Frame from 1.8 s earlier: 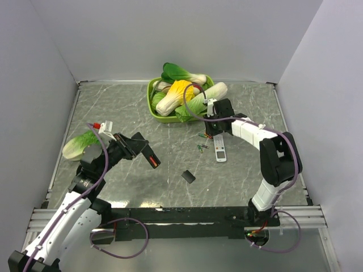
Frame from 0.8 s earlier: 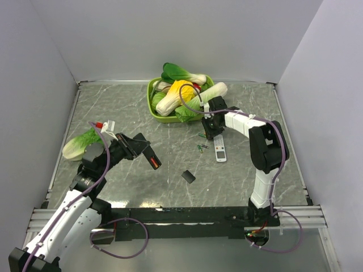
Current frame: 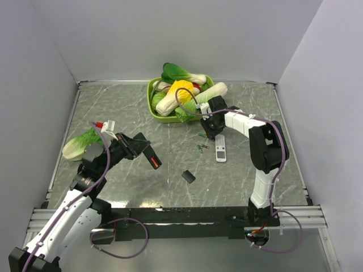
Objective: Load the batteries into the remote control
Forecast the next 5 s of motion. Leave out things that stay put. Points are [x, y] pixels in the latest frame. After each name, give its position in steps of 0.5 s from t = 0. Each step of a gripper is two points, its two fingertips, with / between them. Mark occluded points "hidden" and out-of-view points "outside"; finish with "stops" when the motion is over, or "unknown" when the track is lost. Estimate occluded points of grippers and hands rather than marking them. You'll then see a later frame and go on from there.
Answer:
red and orange battery: [208, 136] [208, 136] [208, 136] [208, 136] [207, 140] [206, 143] [196, 144] [175, 154] [163, 157] [160, 159] [159, 160]
robot's right gripper: [208, 137]/[212, 135] [208, 137]/[211, 135] [208, 137]/[210, 135] [207, 138]/[209, 137] [208, 139]/[209, 139] [209, 144]/[209, 144] [198, 145]/[199, 144] [178, 158]/[178, 157] [166, 160]/[167, 159] [165, 162]/[166, 161] [163, 162]/[164, 161]

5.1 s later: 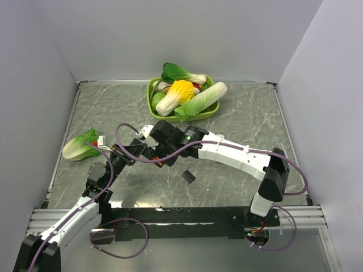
robot's right gripper: [164, 162]/[164, 161] [162, 160]/[163, 159] [163, 160]/[163, 159] [162, 160]/[165, 157] [162, 161]/[166, 155] [160, 163]/[167, 153] [170, 162]/[175, 152] [170, 166]/[170, 160] [169, 168]/[169, 163] stops

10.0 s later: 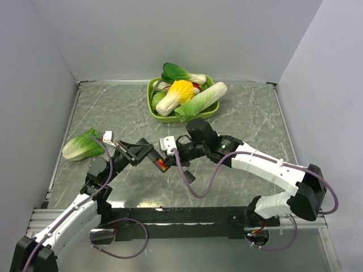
black remote control: [153, 155] [152, 155] [148, 156] [143, 158] [141, 161] [142, 162] [142, 162] [144, 164] [147, 163] [149, 158] [149, 157]
red and orange battery: [163, 164] [162, 163] [158, 164] [152, 166] [151, 168] [152, 169] [152, 169] [155, 171] [158, 169] [160, 165] [160, 164]
robot's left gripper: [152, 145]/[152, 145] [151, 146]/[151, 145] [147, 146]/[148, 146] [140, 149]/[141, 149] [139, 153]/[140, 152] [139, 154]/[140, 153] [139, 154]/[141, 153] [142, 156]/[143, 155] [144, 153]/[145, 152] [146, 149]/[146, 148] [147, 148]/[148, 148]
robot's right gripper: [163, 164]/[163, 163] [165, 160]/[165, 158] [180, 155]/[192, 141] [187, 167]/[201, 158] [184, 181]/[195, 172] [185, 182]/[194, 175] [186, 183]/[194, 176] [187, 182]/[193, 177] [186, 182]/[192, 176] [175, 174]/[181, 167] [170, 169]/[175, 163]

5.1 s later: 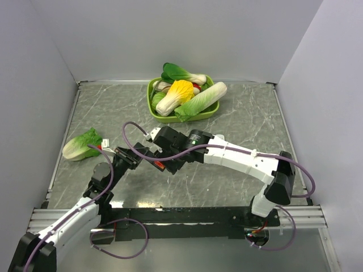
black battery cover: hidden hidden hidden hidden hidden hidden [158, 171] [156, 172] [157, 168] [161, 163] [161, 163]
robot's right gripper: [169, 169]/[175, 162] [165, 169]/[170, 162] [163, 171]/[168, 164] [163, 171]/[168, 164] [163, 172]/[168, 165] [162, 172]/[168, 164] [161, 173]/[168, 164] [158, 176]/[169, 159] [154, 171]/[167, 154] [169, 158]/[182, 149] [161, 156]/[172, 150]

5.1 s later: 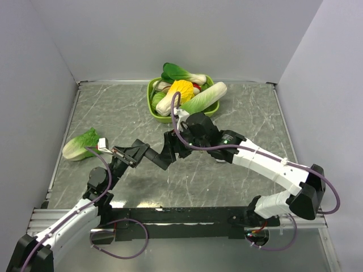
black remote control: [150, 155] [150, 155] [149, 155] [150, 155] [151, 155] [152, 155] [155, 159] [158, 161] [162, 160] [164, 161] [164, 162]
black battery cover: [162, 163] [161, 163] [161, 163] [162, 163] [163, 164] [164, 164] [166, 168] [168, 170] [171, 170] stops
robot's left gripper: [148, 145]/[148, 144] [147, 144]/[147, 144] [147, 144]/[146, 144] [147, 145]/[147, 144] [148, 145]/[147, 145] [150, 146]/[150, 145] [153, 150]/[153, 150] [156, 151]/[156, 151] [161, 149]/[161, 148] [164, 151]/[164, 150] [164, 151]/[164, 150]
robot's right gripper: [160, 157]/[171, 150] [156, 160]/[164, 155] [156, 161]/[160, 159] [157, 161]/[160, 159] [156, 160]/[159, 159] [156, 159]/[158, 158] [155, 152]/[162, 147] [178, 168]/[178, 146] [179, 181]/[174, 159] [175, 177]/[173, 165] [175, 180]/[172, 167]

